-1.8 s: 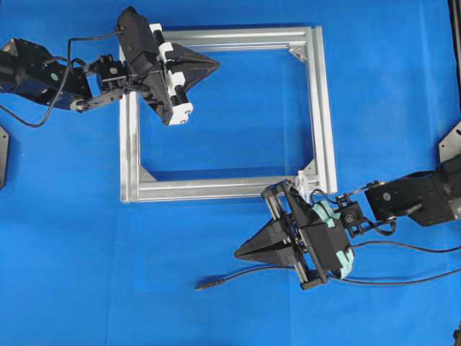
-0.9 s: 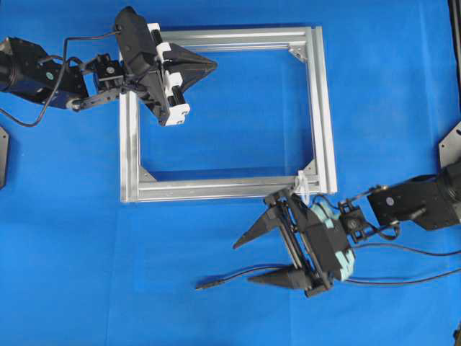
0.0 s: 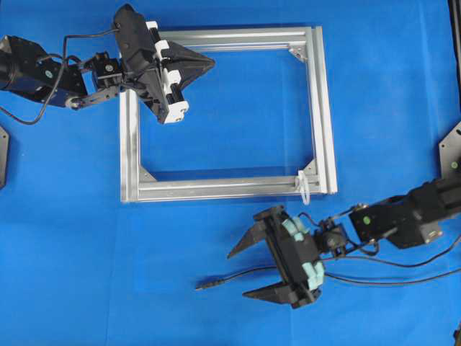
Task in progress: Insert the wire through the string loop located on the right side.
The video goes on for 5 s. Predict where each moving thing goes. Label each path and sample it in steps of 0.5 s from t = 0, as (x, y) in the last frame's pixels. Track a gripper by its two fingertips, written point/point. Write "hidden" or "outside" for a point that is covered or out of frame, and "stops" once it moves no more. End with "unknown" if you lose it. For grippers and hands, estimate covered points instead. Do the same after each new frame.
black wire with plug: (328, 276) (328, 276) (328, 274) (329, 272) (329, 270) (330, 268) (330, 268) (330, 268) (330, 268) (336, 265) (362, 246)
robot's right gripper: (239, 300)/(223, 254) (234, 296)/(221, 257) (224, 279)/(222, 274) (225, 277)/(225, 276) (228, 280)/(228, 278) (229, 279)/(229, 278) (229, 279)/(229, 278) (230, 280)/(229, 279) (230, 279)/(229, 278) (233, 278)/(232, 277) (285, 258)/(284, 257)

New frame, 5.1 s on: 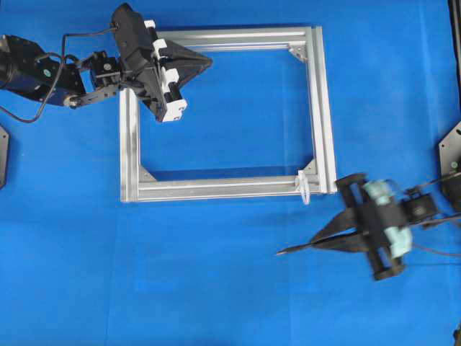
black wire with plug: (370, 240) (376, 221) (382, 202) (386, 189) (386, 189) (386, 189) (386, 189) (386, 189) (381, 191) (371, 195) (369, 195)
robot's left gripper: (208, 62)/(210, 65) (208, 62)/(210, 65) (209, 62)/(210, 65) (208, 62)/(209, 65) (208, 63)/(210, 65) (208, 63)/(209, 66) (208, 63)/(210, 65) (208, 63)/(210, 65) (208, 63)/(210, 65) (209, 64)/(210, 67) (213, 78)/(214, 80)
robot's right gripper: (305, 250)/(304, 249) (352, 230)/(352, 229) (345, 212)/(345, 210) (342, 188)/(342, 187) (342, 188)/(341, 187) (342, 188)/(341, 187) (342, 188)/(342, 187) (342, 188)/(342, 187) (338, 189)/(338, 188) (305, 193)/(305, 192) (304, 193)/(304, 192)

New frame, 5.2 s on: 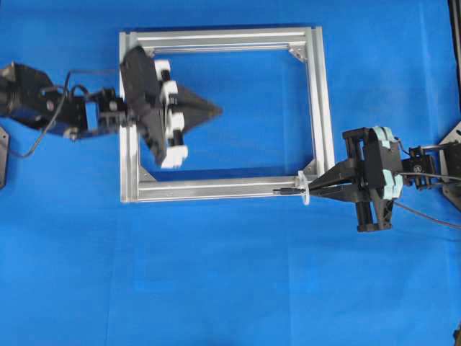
robot's left gripper: (218, 109)/(219, 112) (217, 181)/(217, 184) (220, 197)/(219, 200) (280, 200)/(280, 204) (298, 194)/(299, 197) (297, 171)/(295, 222) (289, 174)/(288, 221) (288, 172)/(288, 218) (288, 172)/(288, 218) (289, 189)/(289, 196) (289, 188)/(289, 195)
robot's right gripper: (304, 193)/(304, 192) (304, 193)/(304, 192) (304, 193)/(304, 192) (304, 193)/(304, 191) (304, 193)/(304, 192) (304, 193)/(304, 192) (304, 193)/(304, 192) (304, 193)/(304, 192) (304, 193)/(304, 192) (304, 192)/(304, 191) (305, 200)/(303, 176)

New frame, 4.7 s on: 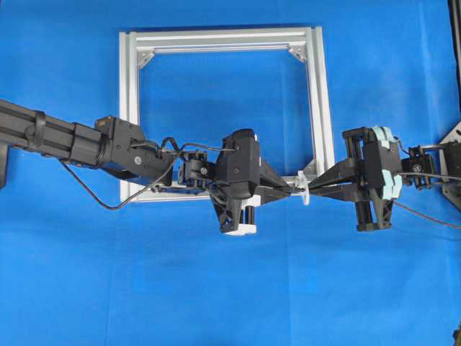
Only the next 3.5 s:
black wire with plug: (369, 195) (370, 192) (344, 198) (320, 201) (301, 199) (285, 197) (292, 195) (300, 192)
robot's left gripper: (289, 188)/(289, 195) (289, 187)/(289, 195) (274, 187)/(274, 194) (192, 186)/(192, 193) (122, 181)/(120, 188) (119, 181)/(117, 188) (121, 163)/(113, 208) (126, 161)/(116, 208)
robot's right gripper: (304, 192)/(304, 191) (307, 210)/(305, 162) (308, 210)/(305, 163) (308, 209)/(305, 163) (307, 209)/(304, 163) (307, 209)/(304, 163) (308, 209)/(305, 162) (314, 208)/(310, 158)

